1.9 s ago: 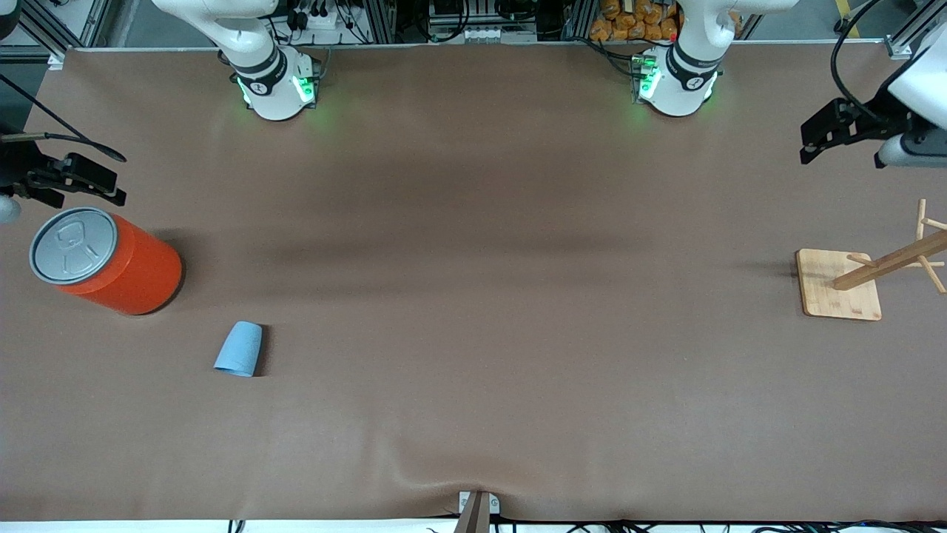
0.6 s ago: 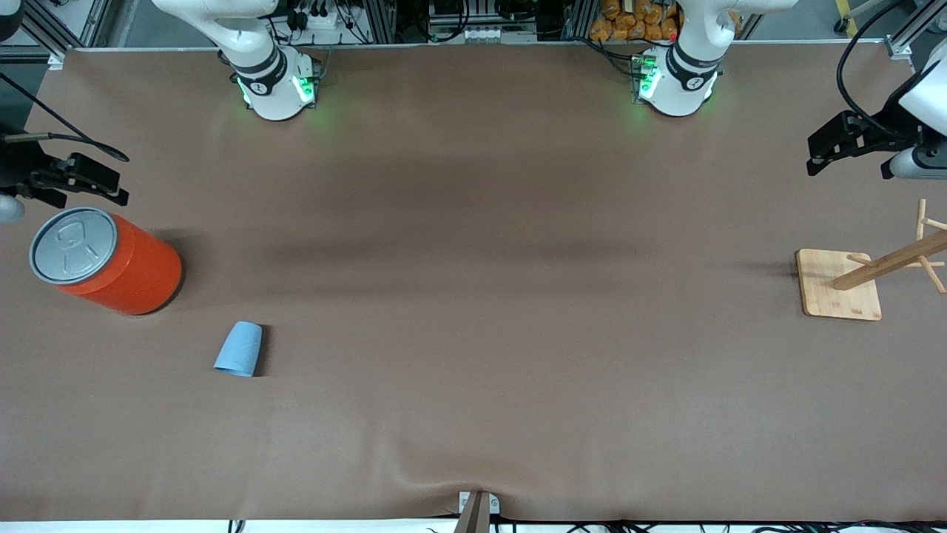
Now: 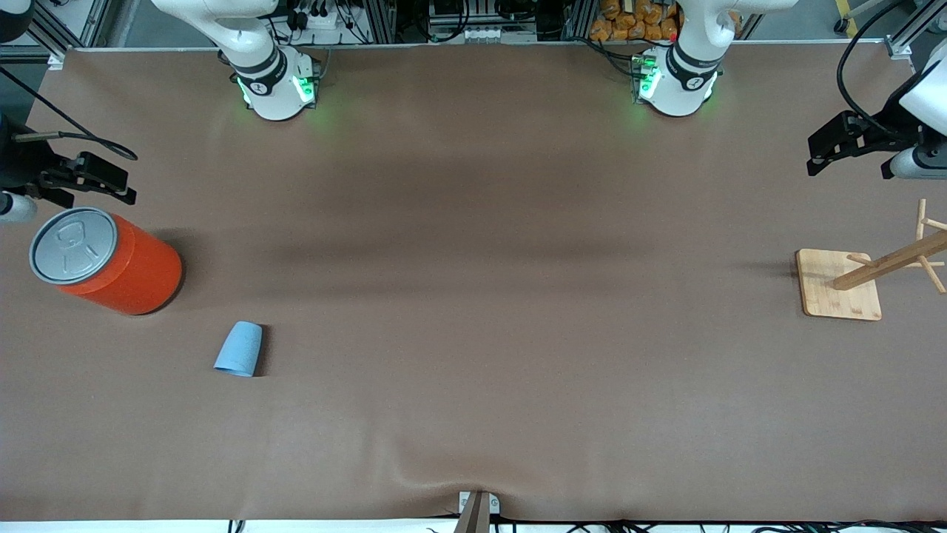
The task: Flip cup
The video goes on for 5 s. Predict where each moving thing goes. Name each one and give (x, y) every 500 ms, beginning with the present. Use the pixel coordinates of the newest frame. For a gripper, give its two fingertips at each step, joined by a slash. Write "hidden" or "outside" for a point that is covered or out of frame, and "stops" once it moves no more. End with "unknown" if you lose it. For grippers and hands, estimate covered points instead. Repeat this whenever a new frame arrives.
light blue cup: (240, 349) (240, 349) (240, 349) (240, 349) (240, 349) (240, 349) (240, 349) (240, 349) (241, 349) (227, 351) (220, 355)
robot's right gripper: (75, 203)/(132, 199) (66, 202)/(121, 201) (94, 236)/(145, 235) (145, 259)/(191, 258) (176, 284)/(221, 281) (190, 331)/(233, 330) (210, 343)/(249, 342) (216, 350)/(253, 352) (221, 353)/(251, 355) (212, 357)/(243, 353) (198, 362)/(230, 353)

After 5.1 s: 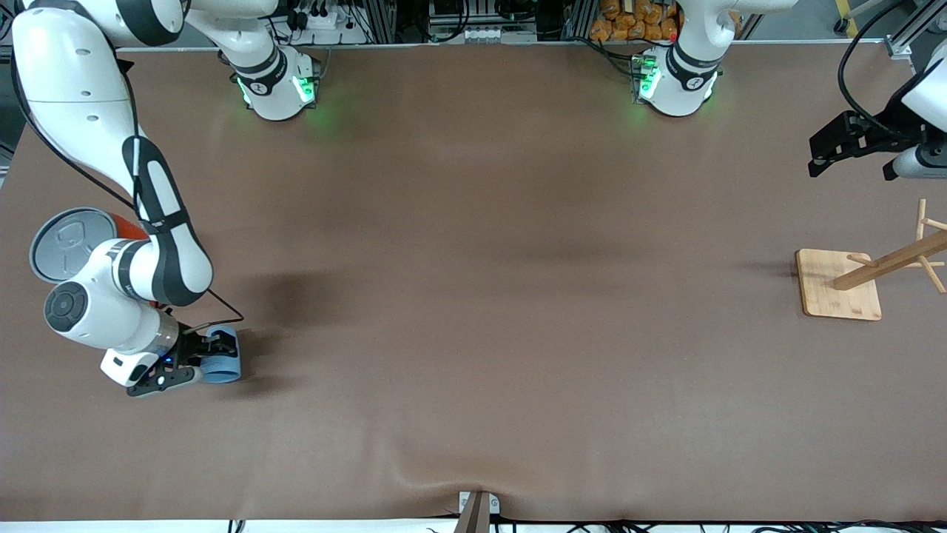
light blue cup: (220, 355) (265, 356) (305, 346) (380, 320) (435, 294) (477, 266) (496, 260) stops
robot's left gripper: (814, 172)/(883, 174) (811, 172)/(880, 175) (805, 172)/(873, 176) (802, 175)/(868, 179) (789, 178)/(846, 183) (773, 186)/(820, 190) (729, 210)/(762, 216) (679, 225)/(703, 235) (591, 228)/(616, 238) (554, 241)/(568, 255) (532, 247)/(541, 257)
robot's right gripper: (201, 362)/(233, 353) (247, 359)/(277, 341) (286, 358)/(308, 329) (370, 333)/(383, 301) (428, 313)/(435, 282) (482, 276)/(482, 246) (495, 273)/(493, 237) (493, 271)/(498, 234) (467, 275)/(482, 238) (404, 316)/(436, 285) (246, 333)/(296, 312)

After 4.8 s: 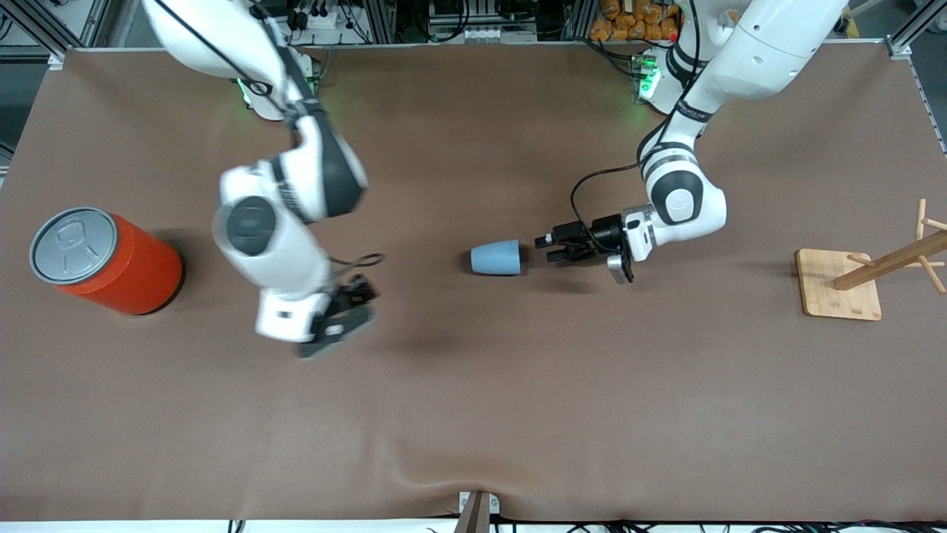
light blue cup: (496, 258) (496, 258) (498, 258) (531, 270) (564, 281) (620, 291) (688, 295) (703, 290) stops
robot's left gripper: (535, 245)/(546, 258) (527, 246)/(535, 254) (511, 247)/(518, 253) (496, 253)/(497, 253) (525, 272)/(526, 272) (617, 287)/(619, 287) (686, 290)/(689, 290) (692, 293)/(698, 293) (699, 286)/(740, 285) (761, 247)/(823, 243) (790, 186)/(861, 183)
robot's right gripper: (317, 335)/(360, 310) (163, 315)/(216, 296) (91, 257)/(145, 245) (50, 228)/(109, 219) (47, 201)/(104, 199) (45, 192)/(103, 191) (36, 189)/(95, 189) stops

